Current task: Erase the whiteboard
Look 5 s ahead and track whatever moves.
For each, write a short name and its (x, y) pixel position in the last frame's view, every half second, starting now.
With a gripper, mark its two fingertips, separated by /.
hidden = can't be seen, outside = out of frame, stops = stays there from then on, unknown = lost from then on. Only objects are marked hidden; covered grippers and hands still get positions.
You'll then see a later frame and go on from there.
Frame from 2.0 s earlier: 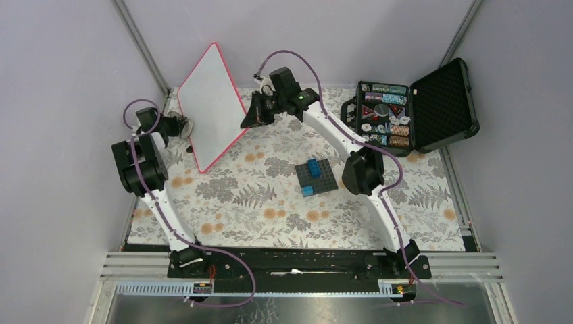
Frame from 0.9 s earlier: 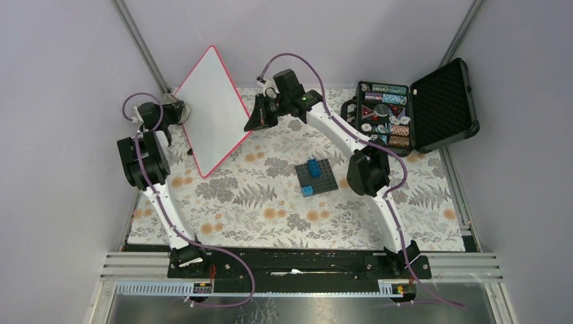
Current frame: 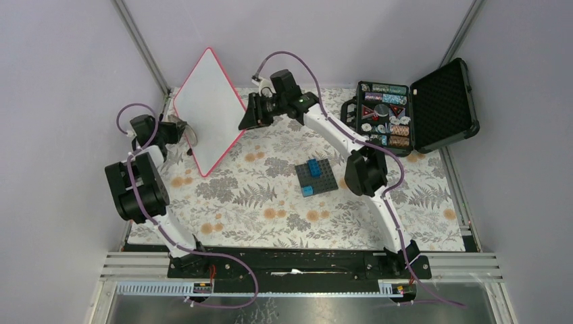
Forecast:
red-framed whiteboard: (209, 114) (209, 114) (212, 113) (221, 111) (224, 114) (228, 117) (228, 114) stops
grey eraser pad: (186, 132) (188, 142) (194, 146) (212, 146) (206, 134) (196, 115) (189, 100) (192, 95) (191, 107) (202, 106) (201, 116)
robot's left gripper: (183, 124)/(183, 123) (185, 137)/(185, 136) (192, 149)/(192, 148) (214, 146)/(214, 145) (198, 114)/(198, 114) (194, 108)/(194, 108) (190, 89)/(190, 88) (195, 82)/(195, 81) (190, 102)/(190, 101) (206, 106)/(206, 106) (201, 117)/(201, 117)
robot's right gripper: (239, 128)/(244, 128) (234, 136)/(246, 138) (236, 131)/(242, 131) (251, 125)/(252, 125) (252, 129)/(253, 129) (256, 134)/(257, 134) (257, 129)/(257, 129) stops

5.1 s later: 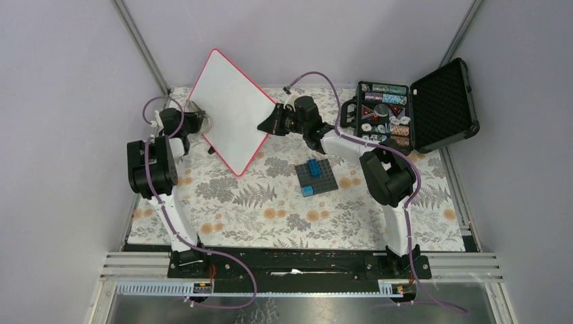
red-framed whiteboard: (229, 111) (228, 111) (228, 110) (227, 111) (226, 112) (227, 108) (228, 106) (222, 111) (213, 117) stops
grey eraser pad: (201, 119) (197, 126) (194, 130) (192, 133) (197, 124) (222, 92) (245, 67) (230, 79) (210, 94) (202, 94) (200, 93)
robot's left gripper: (204, 113)/(204, 112) (201, 132)/(201, 132) (204, 122)/(204, 121) (195, 140)/(195, 139) (201, 120)/(201, 119) (223, 88)/(223, 87) (251, 69)/(251, 68) (249, 79)/(249, 79) (209, 95)/(209, 95) (203, 92)/(203, 91) (201, 92)/(201, 92)
robot's right gripper: (258, 127)/(259, 128) (258, 127)/(259, 127) (258, 127)/(258, 127) (256, 129)/(257, 129) (255, 130)/(255, 130) (254, 124)/(255, 124) (254, 124)/(255, 124) (253, 125)/(254, 125) (239, 132)/(240, 132) (237, 128)/(238, 128) (238, 132)/(241, 132)

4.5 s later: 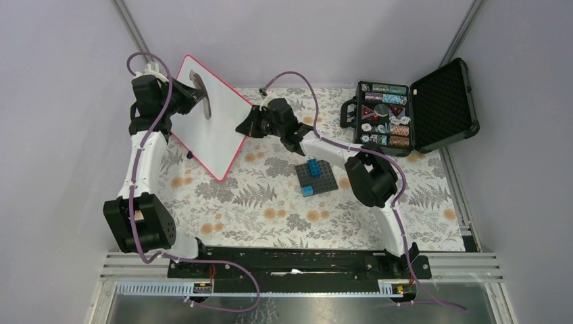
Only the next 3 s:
grey eraser pad: (201, 94) (200, 93) (199, 92) (235, 113) (267, 151) (278, 196) (278, 195)
robot's left gripper: (203, 92)/(204, 92) (201, 92)/(201, 91) (200, 91)/(200, 90) (231, 93)/(232, 92) (280, 167)/(280, 168) (262, 181)/(288, 187) (252, 107)/(284, 113)
robot's right gripper: (237, 128)/(238, 128) (237, 133)/(242, 133) (231, 126)/(248, 126) (248, 128)/(269, 128) (324, 127)/(350, 124) (358, 128)/(387, 125) (385, 114)/(420, 110)

